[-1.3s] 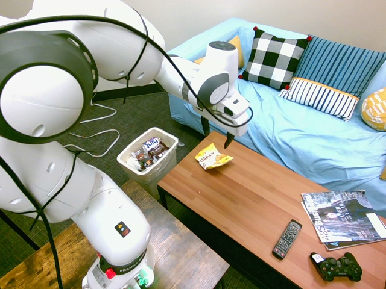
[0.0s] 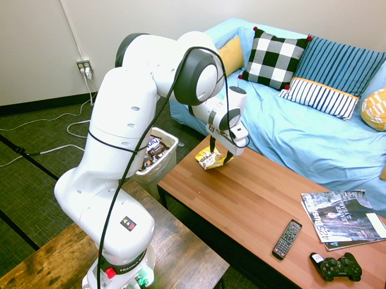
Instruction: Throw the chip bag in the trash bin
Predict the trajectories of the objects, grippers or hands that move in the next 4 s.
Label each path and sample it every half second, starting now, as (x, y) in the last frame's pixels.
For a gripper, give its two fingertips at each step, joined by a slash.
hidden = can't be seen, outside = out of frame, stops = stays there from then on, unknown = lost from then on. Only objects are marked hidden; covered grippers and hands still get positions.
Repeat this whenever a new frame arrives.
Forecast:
yellow chip bag: (213, 157) (213, 157) (213, 157) (212, 157) (210, 158) (200, 142) (186, 132) (169, 138) (152, 144)
gripper: (225, 162)/(213, 152) (224, 169)/(213, 158) (223, 171)/(213, 160) (222, 168)/(216, 161) (220, 165)/(218, 162) (218, 149)/(218, 149) (182, 122)/(182, 122) (154, 133)/(154, 133) (154, 140)/(154, 140)

